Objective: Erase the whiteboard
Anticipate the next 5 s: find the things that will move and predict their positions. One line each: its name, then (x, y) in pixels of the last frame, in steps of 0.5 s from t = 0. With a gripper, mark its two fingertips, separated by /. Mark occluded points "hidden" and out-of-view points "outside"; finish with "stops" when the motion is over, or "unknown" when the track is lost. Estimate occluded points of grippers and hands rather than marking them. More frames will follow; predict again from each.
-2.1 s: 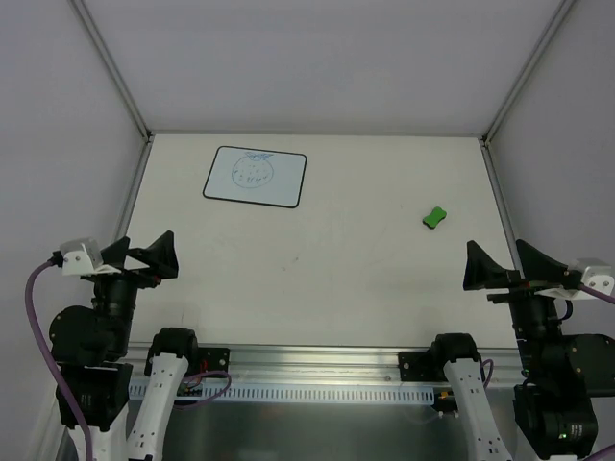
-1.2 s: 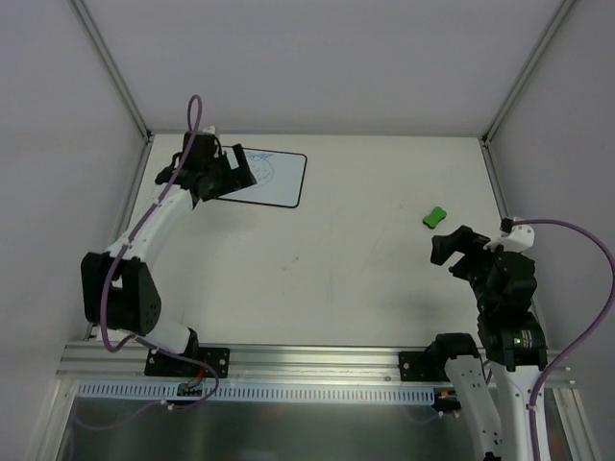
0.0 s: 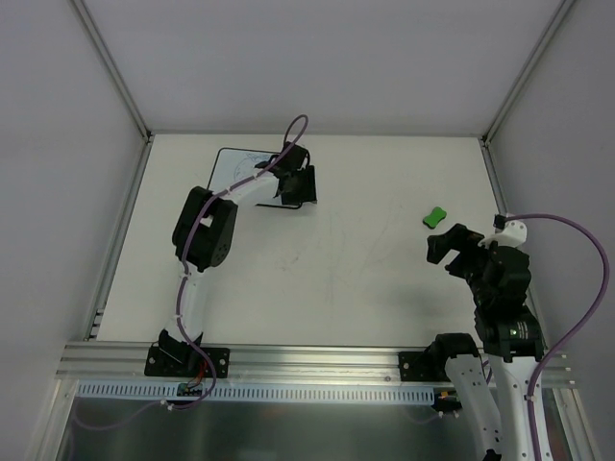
black-framed whiteboard: (258, 178) (288, 202) (332, 239) (332, 239) (332, 239) (332, 239) (336, 243) stops
robot's left gripper: (300, 203)/(316, 201) (346, 243)/(356, 242) (355, 260)/(384, 260) (288, 192)/(317, 193) (278, 211)/(294, 213) (285, 218)/(289, 219) (285, 236)/(286, 236) (283, 245)/(284, 245) stops
robot's right gripper: (431, 237)/(464, 248) (434, 237)/(467, 248) (440, 229)/(473, 244) (431, 232)/(463, 249) (430, 233)/(462, 249) (428, 235)/(460, 251) (427, 233)/(458, 250) (426, 213)/(449, 225) (432, 209)/(450, 221) (432, 210)/(446, 219) (431, 210)/(441, 218)

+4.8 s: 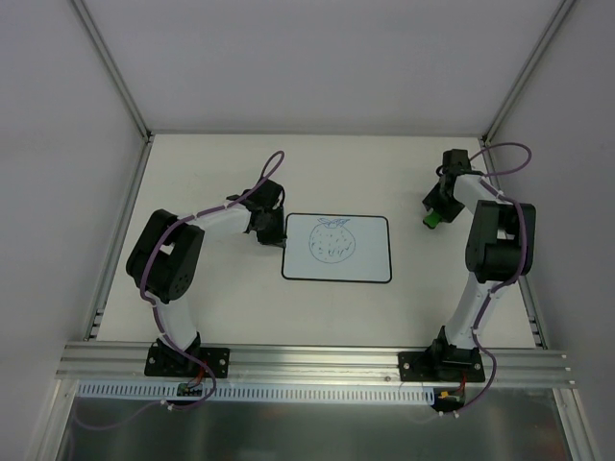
green eraser: (434, 217) (433, 216) (381, 223) (350, 236) (314, 234) (358, 229) (337, 227) (321, 229) (361, 242) (331, 246) (352, 232)
robot's right gripper: (430, 210)/(443, 219) (434, 212)/(439, 216) (384, 213)/(390, 215) (349, 233)/(355, 233) (312, 230)/(318, 229) (367, 225)/(373, 226) (332, 223)/(338, 222) (313, 223)/(319, 223) (370, 237)/(376, 238) (316, 245)/(323, 244) (362, 225)/(368, 227)

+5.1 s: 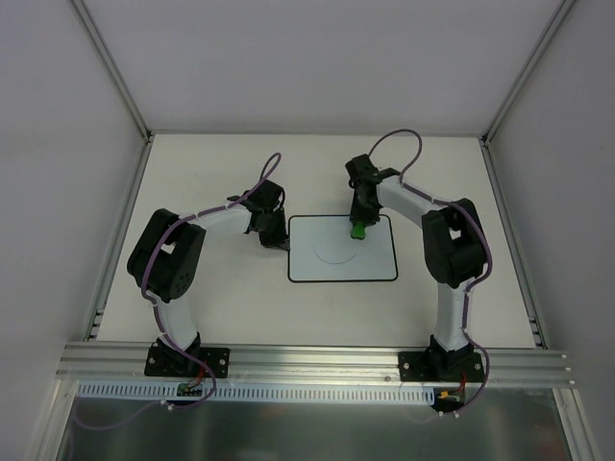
green eraser: (359, 229) (316, 241) (329, 261) (363, 260) (355, 251) (386, 235) (436, 231) stops
robot's left gripper: (288, 248)/(289, 248) (288, 249)/(288, 248) (288, 249)/(289, 249) (288, 249)/(289, 249) (287, 250)/(288, 249) (286, 249)/(286, 249) (285, 249)/(286, 249) (282, 250)/(285, 249) (262, 232)/(292, 225) (180, 174)/(222, 172) (104, 206)/(152, 201)
robot's right gripper: (356, 225)/(363, 226) (305, 240)/(311, 239) (324, 257)/(331, 257) (369, 253)/(376, 254) (318, 252)/(324, 252) (374, 237)/(381, 239) (436, 225)/(441, 228) (429, 226)/(448, 238) (450, 195)/(481, 213) (499, 182)/(546, 197) (492, 217)/(544, 224)

